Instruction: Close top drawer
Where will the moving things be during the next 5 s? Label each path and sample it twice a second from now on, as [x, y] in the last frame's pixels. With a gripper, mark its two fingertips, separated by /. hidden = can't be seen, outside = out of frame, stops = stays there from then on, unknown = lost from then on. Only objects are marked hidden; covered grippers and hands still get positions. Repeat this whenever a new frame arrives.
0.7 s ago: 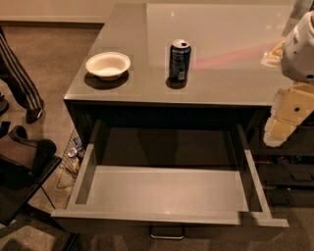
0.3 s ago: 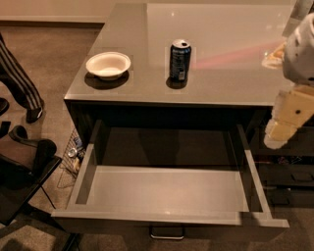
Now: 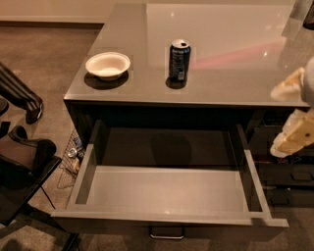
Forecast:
gray drawer with metal handle: [169, 186] [169, 186] [169, 186] [169, 186] [169, 186] [169, 186] [169, 186] [169, 181] [169, 169] [169, 162] [169, 154]
robot gripper: [273, 95]/[276, 153] [291, 172]/[296, 192] [292, 217]/[296, 225] [284, 240]/[286, 247] outside outside [223, 245]/[222, 249] [217, 231]/[217, 236] [211, 215]/[211, 219] [204, 195]/[204, 200] [198, 178]/[198, 182]

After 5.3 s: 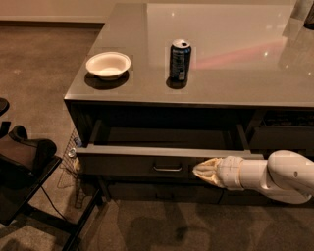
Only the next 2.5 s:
gray drawer with metal handle: [169, 150] [169, 148] [169, 148] [169, 143] [169, 139] [169, 134]
robot gripper: [194, 168]/[194, 172] [194, 168]/[194, 172] [191, 166]/[191, 170] [193, 161]/[193, 164] [196, 151]/[196, 155] [198, 145]/[199, 149]

